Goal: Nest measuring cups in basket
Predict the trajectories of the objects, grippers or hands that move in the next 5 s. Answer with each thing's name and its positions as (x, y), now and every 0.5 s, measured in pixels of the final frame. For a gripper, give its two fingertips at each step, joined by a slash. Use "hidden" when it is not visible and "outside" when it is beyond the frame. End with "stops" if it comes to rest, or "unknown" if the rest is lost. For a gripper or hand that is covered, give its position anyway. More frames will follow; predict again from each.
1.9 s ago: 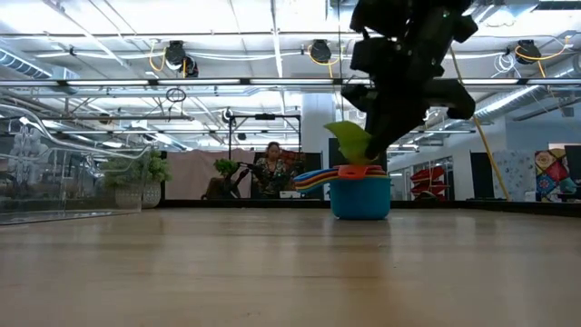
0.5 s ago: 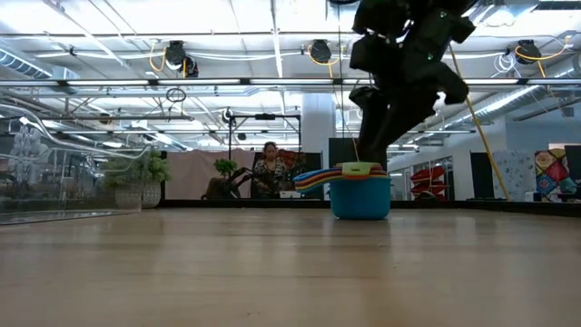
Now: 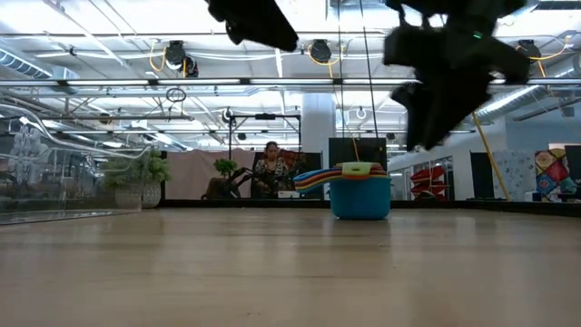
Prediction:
green measuring cup: (357, 170) (357, 170) (357, 170) (357, 170) (357, 170) (357, 170) (351, 169) (345, 169) (339, 169) stops
orange measuring cup: (356, 174) (356, 174) (356, 174) (356, 174) (356, 174) (356, 174) (352, 174) (348, 174) (344, 174) stops
robot's left gripper: (294, 46)/(294, 39) (295, 96)/(304, 87) (267, 137)/(267, 140) (268, 177)/(268, 177) (283, 175)/(283, 175) (288, 192)/(288, 192) (300, 188)/(300, 188) (306, 184)/(306, 184) (307, 184)/(307, 184) (291, 122)/(293, 121) (302, 100)/(318, 88)
robot's right gripper: (423, 148)/(408, 149) (414, 152)/(401, 151) (409, 163)/(406, 163) (392, 160)/(392, 160) (395, 176)/(395, 176) (377, 205)/(377, 205) (347, 201)/(347, 201) (331, 184)/(331, 184) (324, 176)/(324, 176) (331, 103)/(331, 103) (411, 46)/(410, 49)

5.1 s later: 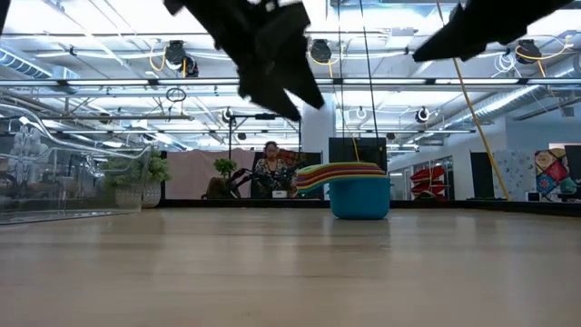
green measuring cup: (338, 169) (338, 169) (338, 169) (349, 170) (349, 170) (350, 170) (349, 170) (349, 170) (348, 171) (342, 171) (340, 125)
orange measuring cup: (343, 174) (343, 174) (343, 174) (356, 174) (357, 174) (357, 174) (357, 174) (356, 174) (355, 174) (350, 174) (346, 130)
blue measuring cup: (346, 179) (346, 179) (346, 179) (360, 179) (360, 179) (360, 179) (360, 179) (359, 179) (359, 179) (354, 179) (349, 135)
red measuring cup: (349, 183) (349, 183) (349, 183) (362, 183) (363, 183) (363, 183) (363, 183) (362, 183) (362, 183) (357, 183) (351, 139)
yellow measuring cup: (351, 189) (351, 189) (351, 189) (365, 189) (366, 189) (366, 189) (366, 189) (365, 189) (365, 189) (360, 189) (354, 145)
large teal measuring cup: (357, 197) (357, 197) (357, 197) (369, 197) (370, 197) (370, 197) (370, 197) (370, 197) (370, 196) (366, 196) (357, 152)
robot's left gripper: (300, 118)/(320, 105) (310, 143)/(330, 130) (321, 164)/(342, 155) (314, 175)/(333, 171) (329, 148)/(346, 141) (301, 157)/(318, 152) (315, 158)/(337, 148) (327, 180)/(355, 173) (330, 192)/(353, 189) (320, 197)/(328, 197) (323, 134)/(329, 133)
robot's right gripper: (417, 51)/(413, 55) (444, 116)/(436, 120) (445, 119)/(437, 122) (456, 121)/(445, 126) (456, 121)/(445, 126) (459, 121)/(447, 127) (461, 122)/(448, 127) (469, 139)/(455, 142) (480, 148)/(463, 157) (487, 145)/(469, 158) (484, 138)/(466, 152)

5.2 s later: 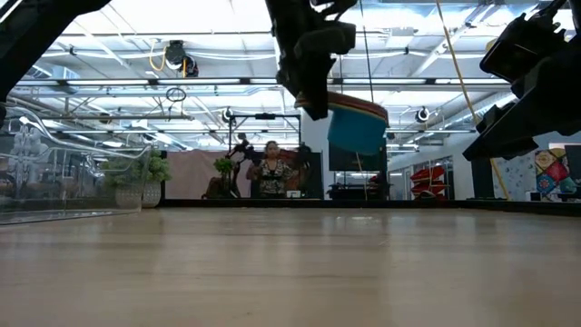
green measuring cup: (340, 103) (336, 105) (307, 55) (198, 47) (122, 59) (65, 91) (40, 124) (30, 155) (20, 161) (15, 162) (13, 161)
orange measuring cup: (345, 108) (341, 112) (311, 61) (202, 55) (128, 67) (72, 99) (46, 131) (35, 161) (26, 167) (21, 168) (19, 168)
blue measuring cup: (348, 113) (343, 118) (314, 66) (204, 62) (130, 73) (75, 104) (50, 137) (38, 167) (29, 173) (24, 174) (22, 174)
red measuring cup: (350, 117) (345, 123) (316, 71) (206, 67) (132, 79) (78, 110) (52, 142) (40, 173) (31, 179) (26, 180) (24, 179)
yellow measuring cup: (351, 123) (347, 128) (318, 76) (208, 74) (134, 86) (80, 117) (54, 149) (42, 179) (34, 185) (29, 186) (27, 186)
large teal measuring cup: (354, 130) (350, 136) (320, 83) (210, 81) (137, 93) (84, 124) (59, 156) (45, 187) (38, 192) (33, 193) (31, 193)
robot's left gripper: (316, 118)/(322, 116) (311, 121)/(316, 117) (286, 74)/(291, 68) (180, 65)/(188, 62) (97, 74)/(108, 73) (45, 100)/(59, 102) (8, 140)/(29, 141) outside/(14, 172) outside/(7, 180) outside/(14, 183) outside/(21, 150)
robot's right gripper: (484, 138)/(466, 153) (498, 143)/(478, 159) (513, 158)/(491, 171) (512, 158)/(490, 170) (500, 158)/(480, 169) (499, 156)/(481, 168) (500, 155)/(482, 168) (504, 150)/(484, 165) (508, 150)/(487, 165) stops

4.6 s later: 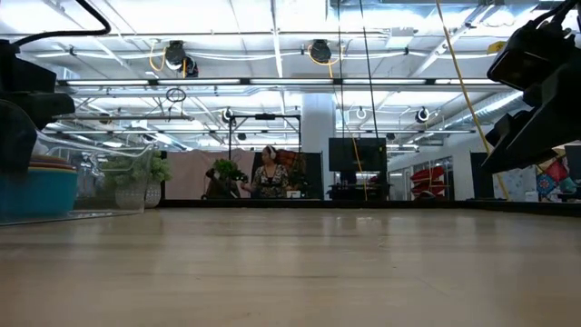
orange measuring cup: (20, 168) (19, 167) (18, 167) (18, 167) (16, 167) (7, 166) stops
blue measuring cup: (23, 174) (21, 174) (21, 174) (21, 174) (18, 173) (8, 173) stops
red measuring cup: (25, 180) (24, 179) (24, 179) (24, 179) (21, 179) (10, 178) stops
yellow measuring cup: (28, 186) (27, 186) (26, 185) (26, 185) (23, 185) (12, 184) stops
large teal measuring cup: (32, 193) (30, 193) (30, 193) (30, 193) (27, 193) (14, 193) stops
clear plastic basket: (59, 174) (59, 174) (59, 174) (59, 174) (55, 174) (42, 174) stops
robot's left gripper: outside/(14, 182) outside/(24, 146) (105, 79)/(127, 72) (156, 121)/(161, 121) (130, 163)/(130, 164) (104, 181)/(104, 181) (157, 119)/(160, 121) (178, 44)/(181, 42) (162, 35)/(161, 34) (157, 67)/(157, 67) (161, 78)/(161, 78)
robot's right gripper: (509, 150)/(486, 165) (508, 150)/(486, 165) (502, 151)/(482, 165) (493, 136)/(474, 154) (493, 136)/(474, 154) (492, 134)/(473, 152) (492, 133)/(473, 151) (443, 71)/(428, 86) (396, 66)/(396, 66) (377, 79)/(377, 79) (403, 62)/(403, 62)

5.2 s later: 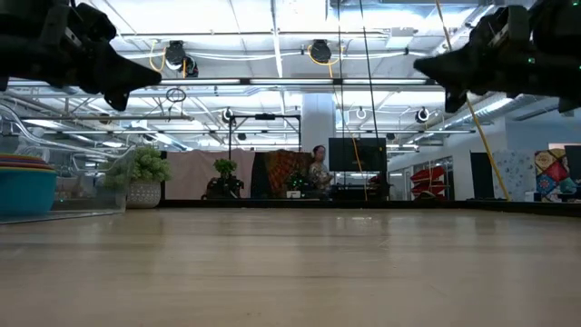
robot's left gripper: (162, 79)/(161, 79) (154, 80)/(154, 80) (138, 83)/(138, 83) (137, 80)/(136, 80) stops
robot's right gripper: (417, 69)/(417, 69) (435, 70)/(435, 70) (445, 79)/(445, 79) (449, 78)/(449, 78) (450, 84)/(450, 84) (450, 79)/(450, 79) stops

